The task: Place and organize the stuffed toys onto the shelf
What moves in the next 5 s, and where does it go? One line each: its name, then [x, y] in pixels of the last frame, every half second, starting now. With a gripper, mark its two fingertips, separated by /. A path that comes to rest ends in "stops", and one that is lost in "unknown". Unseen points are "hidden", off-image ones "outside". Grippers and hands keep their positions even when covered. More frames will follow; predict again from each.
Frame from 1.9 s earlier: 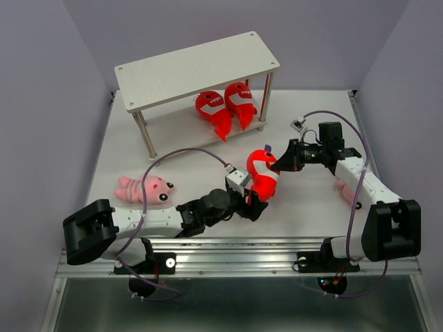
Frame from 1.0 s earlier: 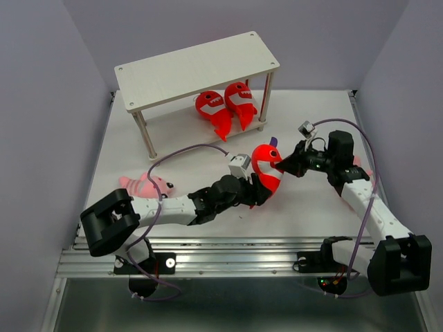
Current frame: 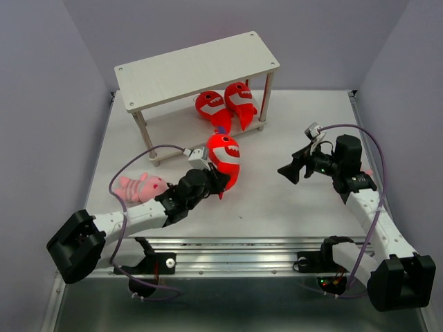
red shark plush: [224, 160] [192, 145] [188, 136] [186, 129] [184, 124] [181, 125] [179, 126] [178, 127] [178, 127] [178, 127] [177, 122]
robot's left gripper: [229, 176]/[229, 176] [201, 160]/[201, 160] [197, 149]/[197, 149] [196, 139]/[196, 139] [195, 136]/[195, 136] [188, 137]/[198, 132] [185, 140]/[200, 132] [185, 147]/[199, 140] [191, 147]/[202, 141] [197, 144]/[197, 144] [196, 137]/[196, 137]

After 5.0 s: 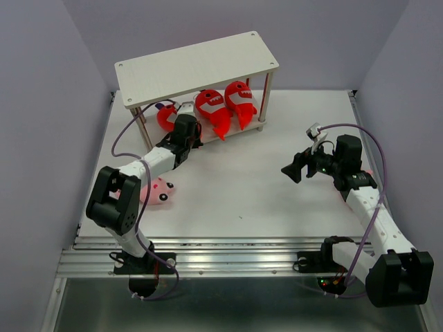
pink striped frog plush: [356, 185] [356, 185] [356, 185] [356, 185] [356, 185] [356, 185] [356, 185] [353, 181] [331, 189] [301, 206] [298, 209]
robot's left gripper: [196, 137]/[196, 137] [193, 139]/[193, 139] [188, 138]/[191, 139] [181, 137]/[198, 139] [179, 147]/[200, 149] [175, 145]/[197, 150] [181, 155]/[201, 163] [182, 156]/[202, 164] [204, 162]/[219, 173] [253, 181]/[266, 195] [283, 192]/[295, 209]
robot's right gripper: [282, 168]/[297, 156] [282, 168]/[297, 156] [281, 169]/[296, 156] [282, 169]/[296, 156] [282, 170]/[296, 157] [288, 169]/[305, 155] [350, 181]/[375, 175] [359, 194]/[376, 188] [351, 193]/[351, 193] [319, 205]/[319, 205] [316, 206]/[316, 206]

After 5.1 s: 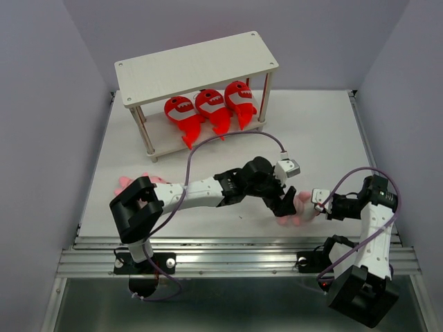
pink striped frog plush: [298, 208] [296, 206] [278, 175] [267, 89] [239, 46] [233, 45] [232, 47] [233, 48] [233, 48] [234, 48] [239, 49]
robot's left gripper: [286, 197]/[296, 212] [288, 203]/[288, 204] [266, 178]/[267, 179] [259, 101]/[261, 101] [233, 50]/[235, 48] [233, 58]/[234, 56] [228, 61]/[232, 53] [224, 67]/[234, 46] [220, 67]/[230, 50] [224, 61]/[229, 53] [228, 58]/[231, 54]
robot's right gripper: [316, 206]/[316, 206] [312, 213]/[315, 197] [308, 187]/[319, 173] [312, 171]/[326, 167] [311, 167]/[324, 165] stops

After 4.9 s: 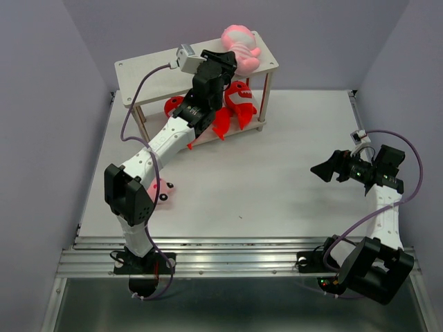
pink striped frog plush: [240, 49] [237, 49] [226, 50] stops
pink striped frog plush: [145, 190] [145, 190] [145, 190] [145, 190] [145, 190] [145, 190] [145, 190] [145, 190] [141, 189] [136, 187] [133, 183]
robot's left gripper: [228, 59]/[232, 53] [227, 56]/[228, 54] [215, 61]/[216, 60] [212, 62]/[213, 60] [213, 67]/[222, 49] [204, 64]/[217, 43] [171, 84]/[196, 78] [161, 175]/[181, 164] [155, 195]/[169, 176] [150, 193]/[151, 190] [154, 188]/[154, 188]

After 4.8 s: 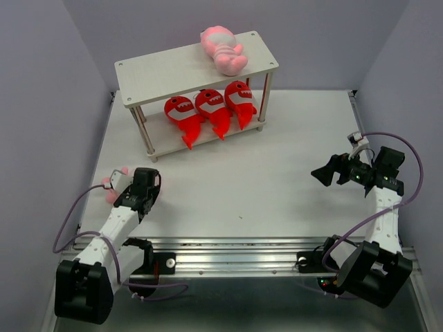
pink striped frog plush: [134, 185] [133, 181] [130, 177] [132, 175] [154, 179] [202, 190] [250, 186] [275, 165] [285, 160] [287, 172] [287, 188]
robot's left gripper: [152, 191]/[152, 191] [141, 198]/[151, 178] [135, 195]/[143, 174] [137, 177]/[137, 177] [158, 183]/[158, 183] [201, 196]/[201, 196] [254, 200]/[254, 200] [283, 170]/[283, 170] [289, 174]/[292, 173] [262, 183]/[276, 193] [258, 180]/[267, 201]
robot's right gripper: [312, 171]/[327, 165] [312, 171]/[328, 165] [312, 171]/[328, 165] [312, 171]/[328, 165] [312, 172]/[327, 166] [309, 175]/[322, 168] [302, 175]/[310, 166] [293, 172]/[299, 166] [293, 165]/[293, 165] [300, 175]/[301, 174] [294, 192]/[294, 189]

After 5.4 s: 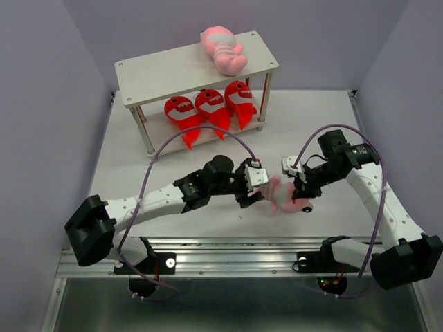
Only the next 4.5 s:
pink striped frog plush: [284, 195] [282, 199] [279, 202] [272, 199] [253, 185] [215, 113] [183, 60] [175, 59] [179, 61] [182, 61]
robot's left gripper: [260, 177]/[265, 198] [261, 174]/[265, 195] [264, 188]/[264, 204] [259, 198]/[259, 198] [230, 189]/[230, 189] [199, 124]/[199, 124] [183, 67]/[183, 67] [176, 73]/[176, 73] [182, 72]/[182, 72] [179, 81]/[188, 64]
robot's right gripper: [291, 197]/[290, 194] [288, 204]/[287, 200] [288, 203]/[287, 200] [285, 208]/[284, 191] [280, 170]/[296, 150] [281, 178]/[298, 165] [283, 178]/[301, 164] stops

